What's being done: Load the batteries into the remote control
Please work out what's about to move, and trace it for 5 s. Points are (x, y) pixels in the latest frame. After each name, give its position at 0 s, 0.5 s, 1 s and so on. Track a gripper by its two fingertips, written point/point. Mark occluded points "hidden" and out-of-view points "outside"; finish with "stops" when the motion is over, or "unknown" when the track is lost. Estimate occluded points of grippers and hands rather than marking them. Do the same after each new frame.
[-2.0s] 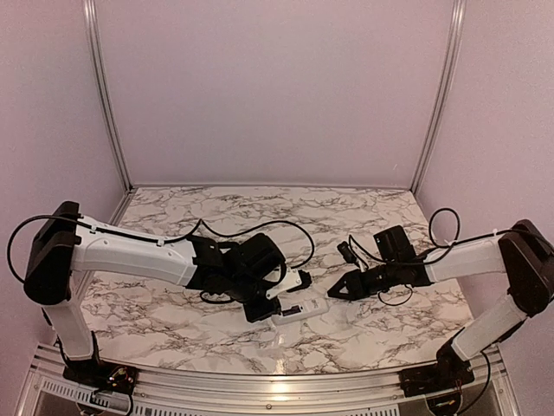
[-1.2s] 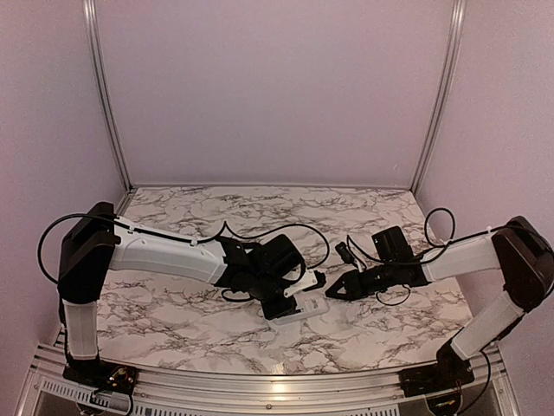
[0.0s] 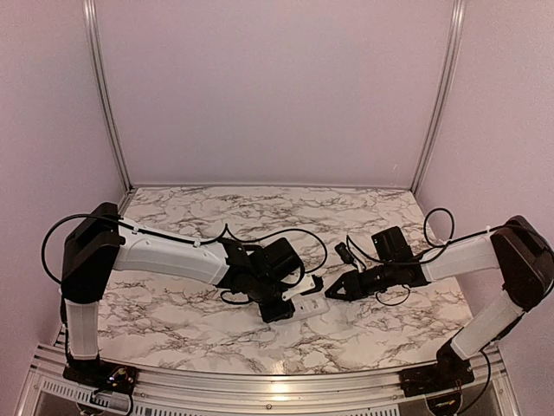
robot's left gripper: (285, 305)/(289, 316) (288, 301)/(292, 313) (276, 282)/(288, 306) (244, 268)/(268, 290) (263, 277)/(286, 299) (265, 286)/(286, 310) (269, 288)/(290, 312) (261, 267)/(284, 289) (252, 285)/(275, 306) (255, 288)/(277, 309) (256, 292)/(277, 313)
robot's right gripper: (326, 294)/(333, 293) (326, 294)/(332, 294) (326, 290)/(331, 289) (307, 285)/(311, 282) (309, 283)/(314, 281) (314, 281)/(319, 280) (314, 281)/(319, 280) (304, 289)/(308, 287) (293, 303)/(296, 302) stops

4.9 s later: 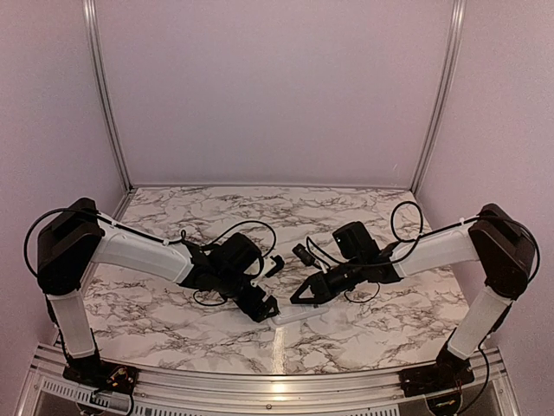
robot's left gripper: (256, 292)/(277, 313) (258, 292)/(279, 313) (257, 292)/(279, 313) (255, 294)/(279, 312) (261, 288)/(285, 305) (256, 291)/(280, 310) (255, 290)/(279, 310) (243, 281)/(267, 302) (267, 273)/(285, 298) (291, 299)/(301, 325) (297, 305)/(302, 319)
robot's right gripper: (292, 301)/(294, 300) (292, 303)/(293, 303) (288, 305)/(289, 305) (288, 308)/(289, 308) (289, 308)/(289, 307) (289, 307)/(289, 307) (289, 307)/(289, 307) (291, 306)/(293, 305) (314, 255)/(325, 250) (347, 233)/(368, 227) (345, 237)/(362, 229)

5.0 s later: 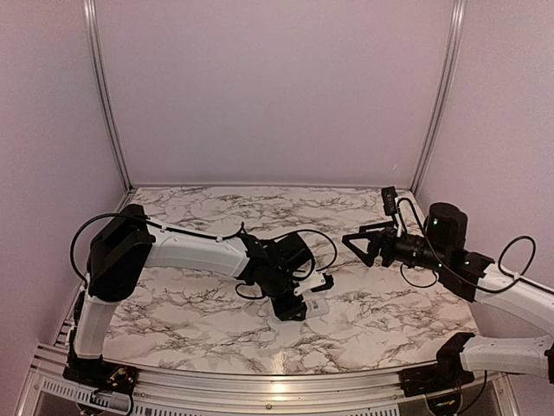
white remote control: (299, 310) (293, 291) (299, 264) (302, 246) (297, 244) (285, 243) (298, 276) (295, 294) (294, 296) stops
robot's left gripper: (297, 305)/(302, 319) (291, 270)/(297, 284) (300, 248)/(301, 266) (301, 241)/(300, 259) (298, 240)/(299, 258) (251, 202)/(269, 225) (208, 212)/(237, 221) (203, 222)/(233, 231) (183, 221)/(215, 225) (177, 224)/(209, 226) (177, 224)/(209, 225)
robot's right gripper: (344, 238)/(361, 230) (346, 237)/(357, 221) (332, 242)/(326, 216) (314, 247)/(307, 224) (306, 235)/(303, 220) (283, 227)/(287, 219) (284, 262)/(294, 255) (277, 287)/(286, 278) (271, 292)/(280, 283) (269, 295)/(279, 286) (261, 292)/(275, 279)

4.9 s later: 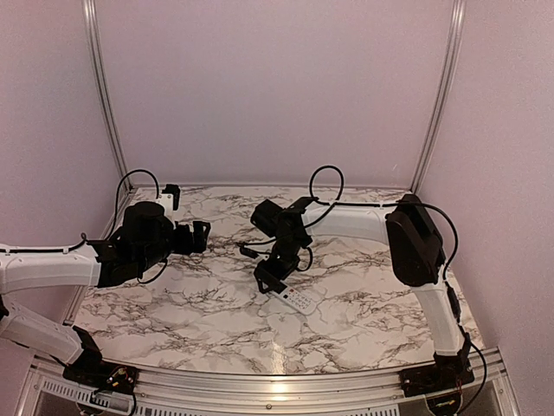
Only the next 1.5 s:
robot's left gripper: (176, 224)/(209, 225) (183, 208)/(215, 209) (181, 175)/(211, 173) (173, 232)/(201, 226)
robot's right gripper: (263, 293)/(276, 281) (258, 288)/(279, 270) (316, 213)/(337, 209) (346, 234)/(364, 234)

